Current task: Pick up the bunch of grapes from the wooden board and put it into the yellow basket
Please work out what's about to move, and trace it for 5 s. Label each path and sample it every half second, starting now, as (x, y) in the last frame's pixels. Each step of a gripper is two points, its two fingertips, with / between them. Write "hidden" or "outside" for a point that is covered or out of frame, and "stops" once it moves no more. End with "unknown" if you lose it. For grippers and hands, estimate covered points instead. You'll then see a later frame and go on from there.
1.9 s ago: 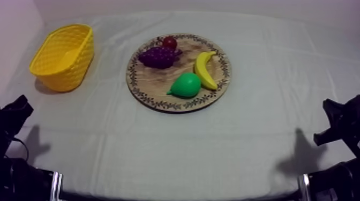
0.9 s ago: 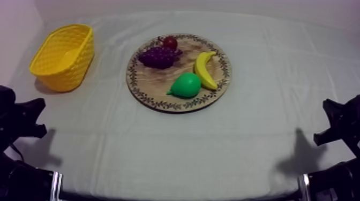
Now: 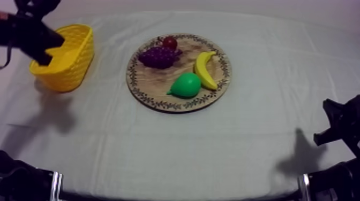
purple bunch of grapes: (160, 57) (160, 57) (160, 57) (160, 57) (160, 57) (160, 57) (160, 57) (160, 55) (160, 49) (160, 43) (152, 32)
robot's left gripper: (57, 49)/(57, 49) (111, 25)/(111, 25) (145, 27)/(145, 27) (148, 27)/(153, 36) (146, 25)/(156, 46) (146, 35)/(156, 57) (152, 44)/(162, 65) (152, 52)/(162, 68) (152, 52)/(162, 68) (152, 42)/(163, 60) (142, 32)/(155, 51)

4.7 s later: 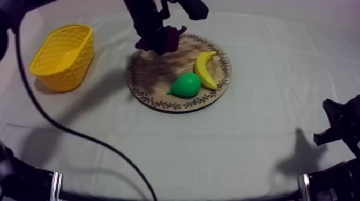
purple bunch of grapes: (160, 40) (146, 27) (120, 15) (78, 13) (52, 21) (58, 36) (64, 50) (67, 62) stops
robot's left gripper: (150, 37)/(162, 56) (137, 28)/(152, 47) (111, 16)/(130, 28) (64, 17)/(85, 20) (40, 26)/(61, 24) (50, 39)/(70, 39) (57, 56)/(76, 56) (53, 55)/(79, 53) (39, 46)/(62, 43) (28, 64)/(38, 64) (26, 97)/(26, 96)

